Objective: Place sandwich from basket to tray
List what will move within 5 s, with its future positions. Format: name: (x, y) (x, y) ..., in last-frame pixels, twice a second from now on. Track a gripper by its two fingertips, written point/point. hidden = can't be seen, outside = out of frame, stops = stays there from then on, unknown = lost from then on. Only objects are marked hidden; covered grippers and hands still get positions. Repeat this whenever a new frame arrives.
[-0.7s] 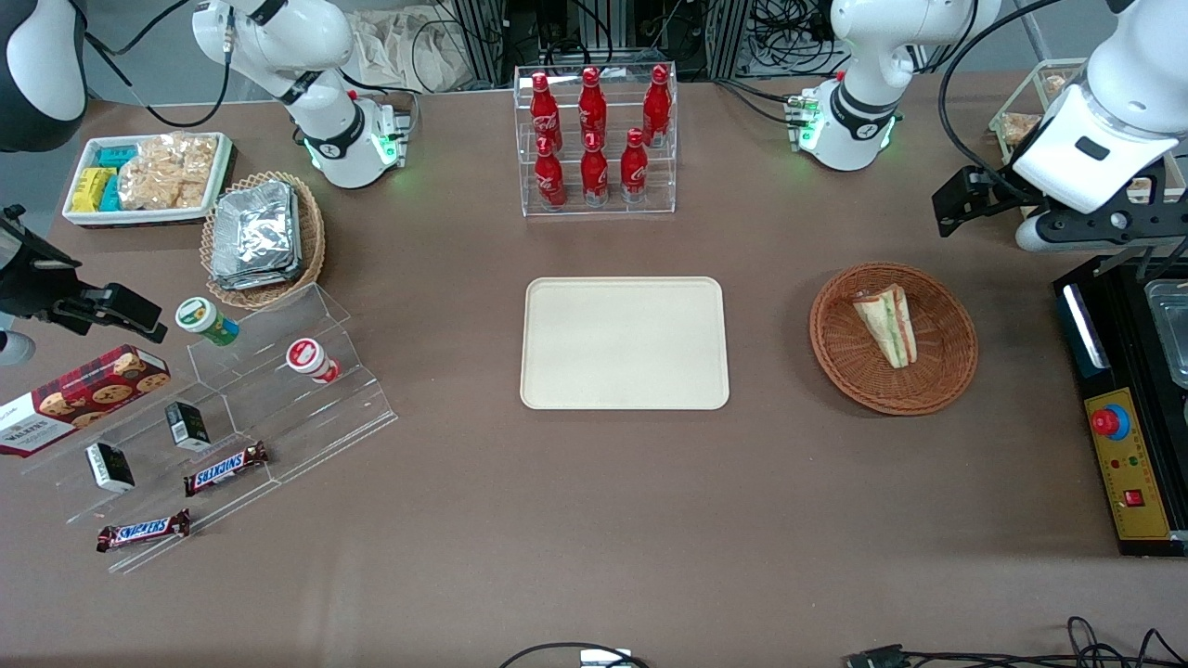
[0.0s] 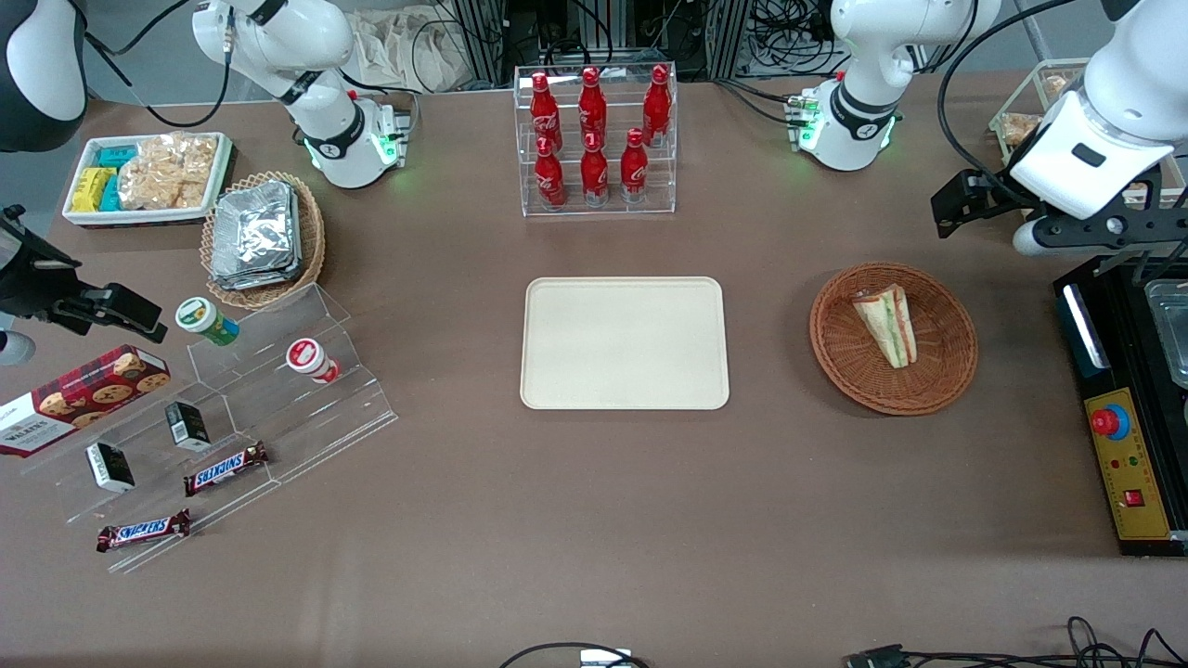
triangular sandwich: (889, 325) (889, 325) (889, 325) (889, 325) (889, 325) (889, 325) (889, 325) (891, 324) (900, 318) (970, 250) (909, 231)
gripper: (943, 231)/(1025, 226) (979, 210)/(1060, 198) (1008, 192)/(1079, 171) (949, 256)/(1002, 224) (902, 307)/(946, 278) (882, 334)/(922, 307) (869, 339)/(909, 314) (870, 334)/(893, 320) (894, 319)/(905, 312) (982, 236)/(994, 232) (916, 215)/(929, 213)

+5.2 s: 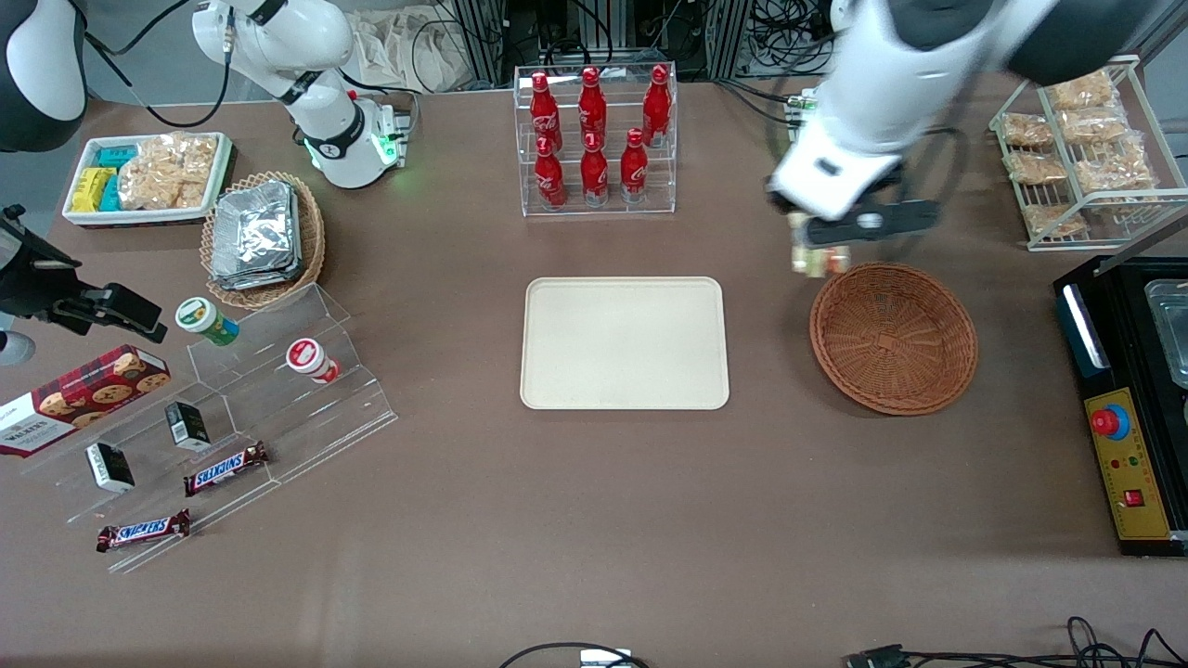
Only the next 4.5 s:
triangular sandwich: (819, 241) (746, 271) hidden hidden (694, 341) stops
gripper: (812, 215)/(825, 213) (724, 242)/(736, 239) (706, 285)/(716, 283) (706, 325)/(715, 323) (693, 337)/(701, 337) (679, 339)/(713, 338) (686, 341)/(735, 339) (748, 301)/(814, 296) (860, 230)/(937, 224) (990, 240)/(1068, 234)

